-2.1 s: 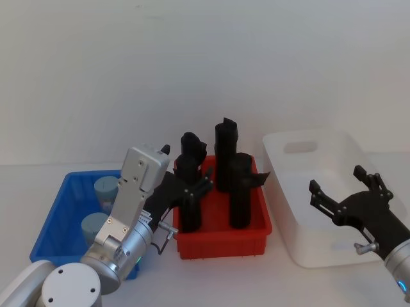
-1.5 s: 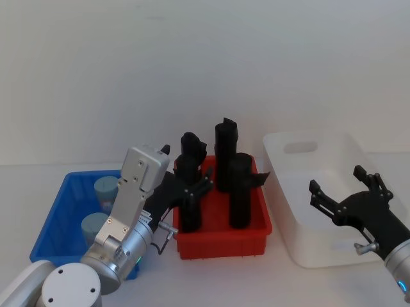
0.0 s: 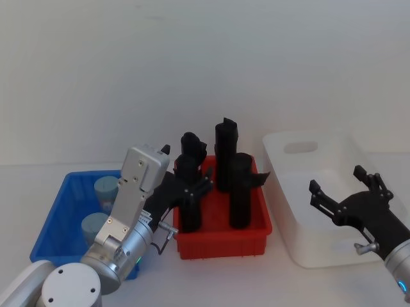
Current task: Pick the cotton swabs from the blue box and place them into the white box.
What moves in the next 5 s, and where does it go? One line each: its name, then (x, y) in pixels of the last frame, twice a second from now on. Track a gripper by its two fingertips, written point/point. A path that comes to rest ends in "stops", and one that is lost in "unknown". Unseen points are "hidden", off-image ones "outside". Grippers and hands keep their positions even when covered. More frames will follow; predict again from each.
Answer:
robot's right gripper: (314, 185)/(356, 171) (314, 185)/(356, 171) (314, 185)/(356, 171) (314, 185)/(356, 171) (289, 172)/(330, 156) (258, 162)/(296, 143) (241, 163)/(276, 144) (233, 173)/(266, 154) (226, 181)/(257, 162) (220, 182)/(251, 164) (222, 177)/(245, 164)

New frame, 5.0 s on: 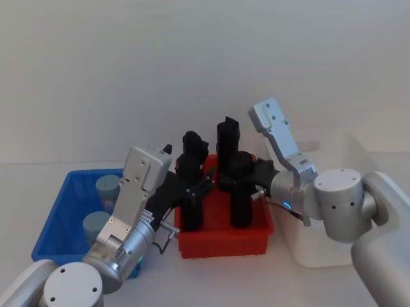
black roll of garbage bags: (241, 189) (238, 186) (238, 165) (255, 121) (302, 94) (316, 121) (320, 162) (324, 195) stops
robot's left gripper: (168, 151)/(209, 172) (168, 151)/(209, 172) (168, 151)/(209, 172) (168, 151)/(209, 172) (168, 151)/(209, 172) (168, 151)/(209, 172) (168, 151)/(209, 172) (153, 150)/(195, 170) (100, 159)/(144, 176) (61, 196)/(106, 209) (60, 217)/(102, 230)
robot's right gripper: (222, 177)/(245, 164) (225, 174)/(240, 166) (223, 150)/(238, 143) (243, 93)/(261, 86) (293, 67)/(313, 61) (324, 100)/(345, 95) (322, 131)/(360, 124) (322, 140)/(364, 133) (323, 143)/(365, 136) stops

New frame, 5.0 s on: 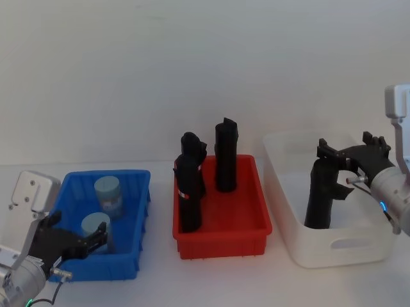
cotton swab jar with blue lid: (98, 234) (98, 234) (98, 234) (99, 234) (99, 233) (96, 230) (96, 226) (89, 196) (87, 141) (110, 86) (165, 61)
robot's left gripper: (60, 217)/(102, 230) (69, 219)/(108, 232) (74, 216)/(111, 230) (77, 218)/(113, 232) (77, 221)/(112, 234) (82, 223)/(106, 232) (83, 221)/(107, 230) (75, 187)/(101, 198) (64, 131)/(95, 143) (91, 66)/(124, 83) (151, 45)/(184, 64)
robot's right gripper: (323, 144)/(365, 137) (323, 144)/(365, 137) (323, 144)/(365, 137) (323, 144)/(365, 137) (323, 144)/(365, 137) (323, 144)/(365, 137) (323, 144)/(365, 137) (323, 144)/(365, 137) (314, 140)/(355, 131) (285, 133)/(324, 118) (263, 132)/(301, 113)

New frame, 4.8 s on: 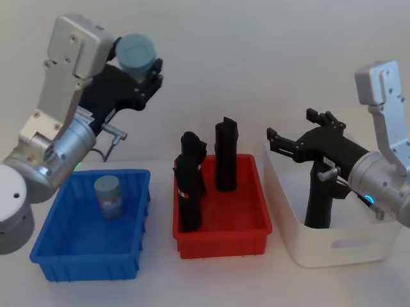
cotton swab jar with blue lid: (138, 62) (202, 63) (244, 73) (247, 77) (246, 80) (246, 82) (247, 85) (245, 90) (244, 92) (244, 92) (245, 97)
robot's left gripper: (126, 47)/(159, 66) (192, 50)/(223, 70) (234, 61)/(264, 82) (236, 65)/(265, 86) (233, 66)/(262, 87) (234, 71)/(262, 92) (235, 72)/(263, 93) (236, 77)/(264, 97) (235, 77)/(263, 98) (234, 77)/(262, 97) (235, 85)/(262, 106)
robot's right gripper: (270, 133)/(308, 114) (249, 130)/(287, 110) (218, 130)/(254, 103) (221, 128)/(257, 100) (224, 133)/(258, 104) (224, 129)/(258, 96) (229, 127)/(263, 92) (230, 123)/(265, 88) (236, 132)/(270, 98) (244, 135)/(277, 101) (248, 129)/(279, 92)

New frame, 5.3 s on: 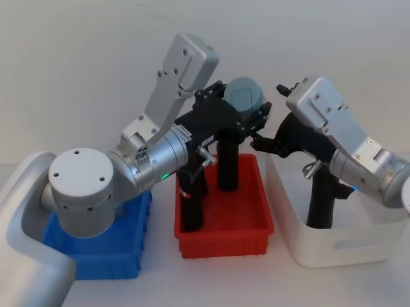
cotton swab jar with blue lid: (246, 102) (246, 103) (247, 105) (247, 106) (247, 106) (247, 106) (269, 100) (312, 96) (338, 101) (343, 106) (316, 146)
robot's left gripper: (236, 89)/(262, 109) (239, 92)/(265, 112) (240, 93)/(266, 114) (240, 94)/(266, 114) (240, 94)/(266, 114) (235, 90)/(270, 119) stops
robot's right gripper: (248, 130)/(278, 91) (245, 134)/(274, 93) (240, 133)/(269, 93) (238, 129)/(263, 95) (240, 124)/(259, 99) (240, 124)/(258, 99) (259, 117)/(280, 94) (299, 110)/(324, 94) (328, 116)/(356, 106) (322, 120)/(349, 114) (305, 119)/(339, 111)

